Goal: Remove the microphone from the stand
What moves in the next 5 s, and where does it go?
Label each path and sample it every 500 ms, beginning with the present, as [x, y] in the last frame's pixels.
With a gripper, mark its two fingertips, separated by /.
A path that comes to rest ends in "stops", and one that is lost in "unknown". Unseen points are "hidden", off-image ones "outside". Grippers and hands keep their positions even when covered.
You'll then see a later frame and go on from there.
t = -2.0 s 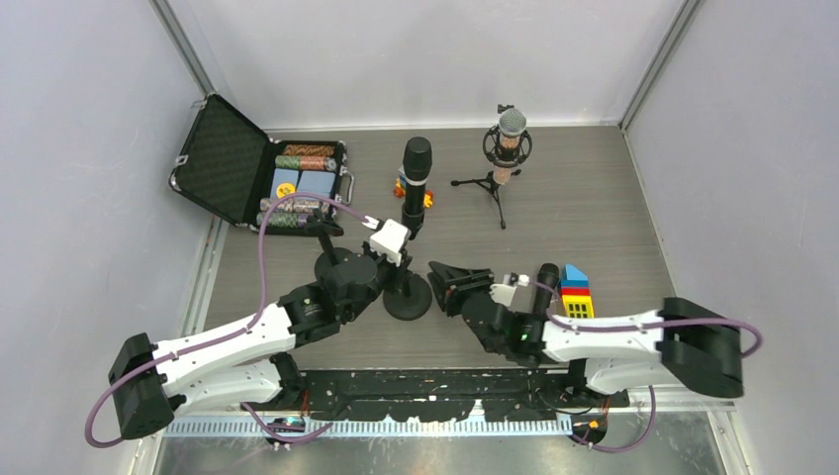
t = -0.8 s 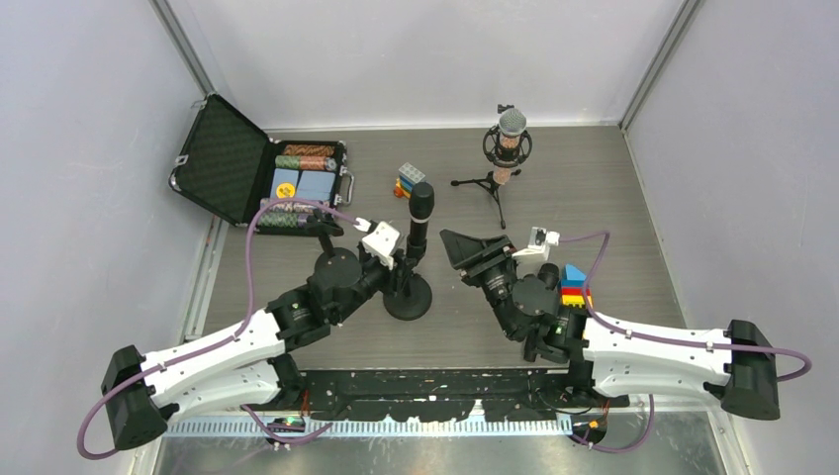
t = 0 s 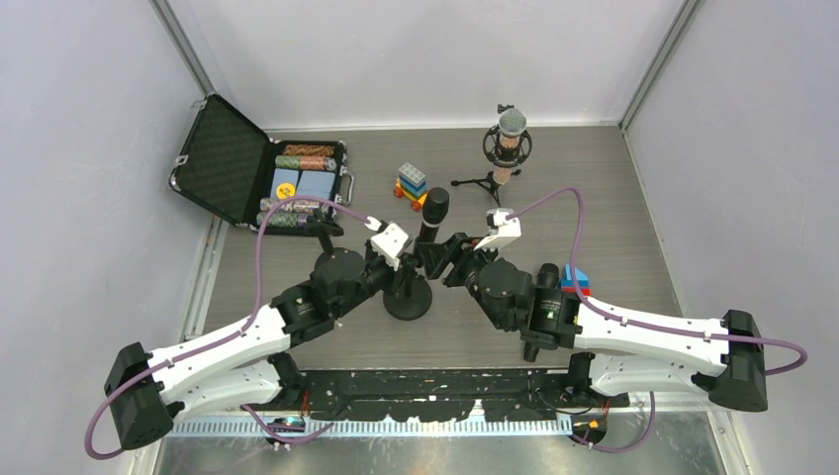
black handheld microphone: [430, 226] [427, 224] [428, 225] [428, 227] [439, 237] [446, 245] [449, 248] [465, 255] [464, 254] [468, 259] [501, 257]
black round-base microphone stand: [409, 285] [409, 285] [409, 285] [409, 285] [416, 294] [422, 300] stops
robot's left gripper: [414, 258]/[417, 261] [410, 253]/[423, 265] [404, 249]/[425, 267] [404, 258]/[415, 267] [415, 269]/[421, 276] [427, 276]/[432, 283] [429, 276]/[433, 282] [433, 279]/[437, 286] [433, 278]/[437, 285] [433, 279]/[437, 286] [427, 272]/[432, 278]
robot's right gripper: [421, 245]/[443, 245] [425, 249]/[449, 248] [426, 246]/[450, 246] [427, 244]/[450, 244] [422, 243]/[449, 241] [431, 244]/[447, 240] [428, 247]/[444, 242] [443, 256]/[458, 251] [441, 251]/[457, 247] [443, 257]/[458, 251] [474, 245]/[484, 241]

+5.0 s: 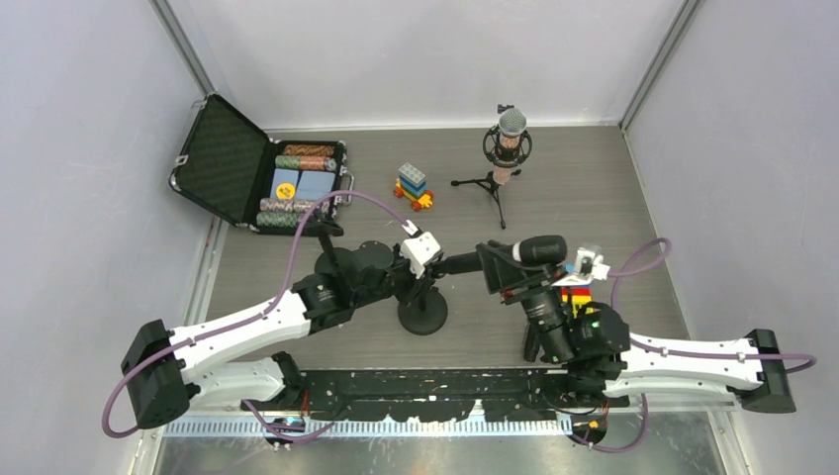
black handheld microphone: [505, 257] [539, 252] [528, 254] [516, 275] [508, 296] [509, 300] [511, 300] [521, 302] [538, 306] stops
black handheld microphone: [540, 311] [540, 311] [540, 311] [540, 311] [540, 311] [540, 311] [540, 311] [545, 312] [556, 314] stops
robot's left gripper: [427, 271]/[432, 277] [410, 257]/[435, 283] [400, 244]/[431, 273] [397, 249]/[428, 277] [394, 250]/[425, 277] [395, 250]/[426, 278] [392, 248]/[424, 275] [388, 245]/[421, 272] [386, 245]/[419, 272] [379, 242]/[414, 269] [369, 236]/[404, 264]
robot's right gripper: [479, 244]/[489, 240] [525, 241]/[540, 244] [524, 250]/[541, 251] [514, 268]/[529, 272] [499, 293]/[512, 297] [502, 297]/[518, 301] [499, 270]/[517, 277] [489, 287]/[506, 293] [508, 292]/[528, 298] [471, 288]/[485, 297] [428, 333]/[442, 340]

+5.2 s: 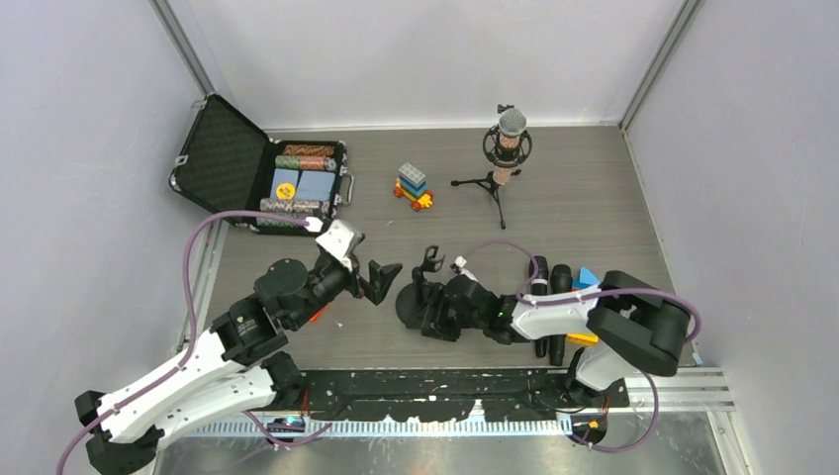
black round-base microphone stand: [419, 291] [410, 243] [405, 214] stops
silver-headed microphone on tripod shock mount: [505, 159] [505, 159] [505, 159] [505, 159] [505, 159] [505, 157] [498, 165] [479, 203] [458, 248] [455, 266] [458, 268]
robot's right gripper: [409, 323]/[423, 330] [378, 255]/[390, 263] [388, 263]/[399, 270] [468, 232]/[481, 238] [498, 231]/[511, 234] [500, 221]/[509, 223] [498, 227]/[502, 228] [468, 268]/[471, 268] [459, 311]/[462, 311] [451, 323]/[454, 322] [466, 320]/[478, 319]

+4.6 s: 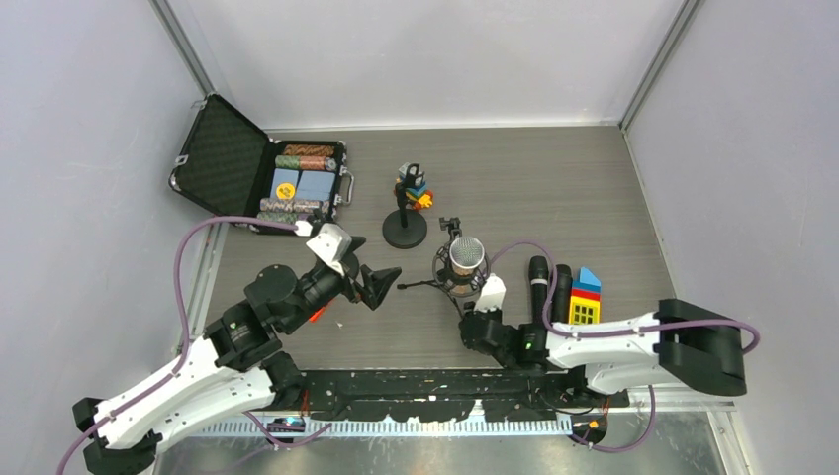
silver-headed microphone on tripod shock mount: [460, 268] [457, 268] [431, 261] [408, 258] [408, 260] [408, 260] [408, 260] [400, 263] [403, 261] stops
robot's left gripper: [368, 240]/[402, 267] [384, 251]/[416, 277] [366, 246]/[401, 268] [346, 244]/[383, 264] [372, 267]/[398, 300] [368, 272]/[395, 293] [378, 274]/[405, 296] [382, 272]/[410, 294] stops
robot's right gripper: [461, 323]/[467, 322] [465, 321]/[476, 320] [410, 311]/[423, 312] [425, 307]/[437, 308] [466, 275]/[472, 279] [448, 261]/[453, 267] [432, 251]/[436, 258] [428, 250]/[431, 257] [426, 252]/[429, 260] stops

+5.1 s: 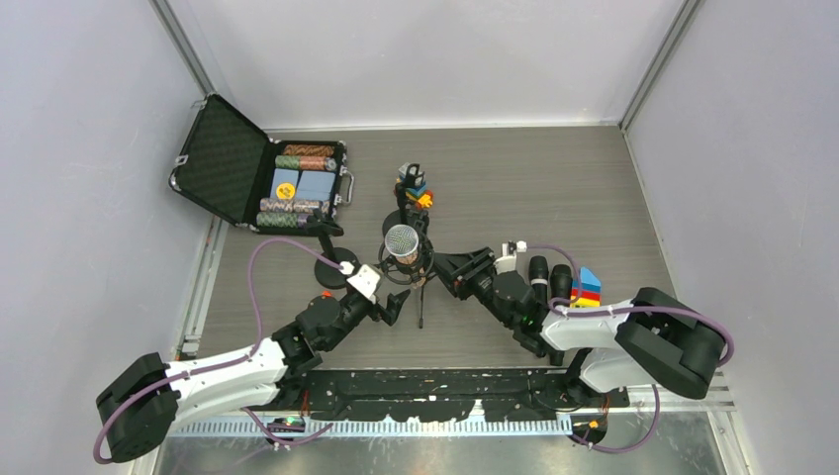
robot's left gripper: [380, 265]/[409, 288] [380, 265]/[409, 288] [381, 265]/[410, 291] [398, 274]/[424, 302] [408, 283]/[429, 304] [418, 289]/[428, 297] [421, 291]/[425, 294] [419, 291]/[422, 294] stops
robot's right gripper: [431, 256]/[432, 263] [429, 257]/[430, 262] [433, 259]/[433, 264] [434, 259]/[436, 264] [436, 259]/[438, 263] [436, 259]/[439, 262] [434, 262]/[441, 261] [431, 262]/[440, 259] [446, 266]/[455, 270] [440, 264]/[444, 271] [426, 262]/[430, 268]

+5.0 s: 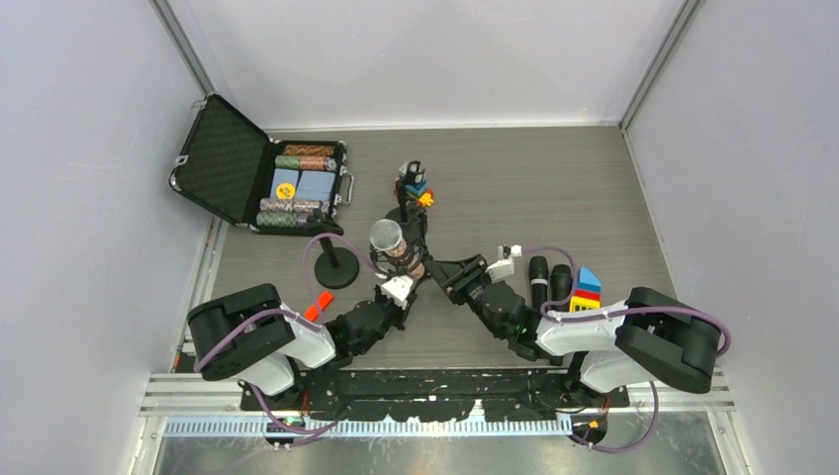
silver-headed microphone on tripod shock mount: [399, 253] [403, 254] [411, 262] [413, 264] [408, 262] [403, 260] [412, 255] [420, 255] stops
robot's left gripper: [414, 289]/[417, 291] [413, 289]/[416, 291] [413, 289]/[416, 291] [413, 289]/[416, 291] [413, 289]/[416, 291] [412, 289]/[415, 291] [409, 285]/[420, 294] [399, 273]/[414, 285] [388, 270]/[407, 284] stops
robot's right gripper: [426, 262]/[430, 268] [425, 262]/[426, 263] [429, 262]/[433, 263] [438, 252]/[444, 255] [432, 245]/[440, 248] [416, 238]/[419, 239] [428, 231]/[431, 233] [441, 233]/[444, 236] [437, 235]/[445, 243] [451, 224]/[459, 229] [433, 207]/[442, 212]

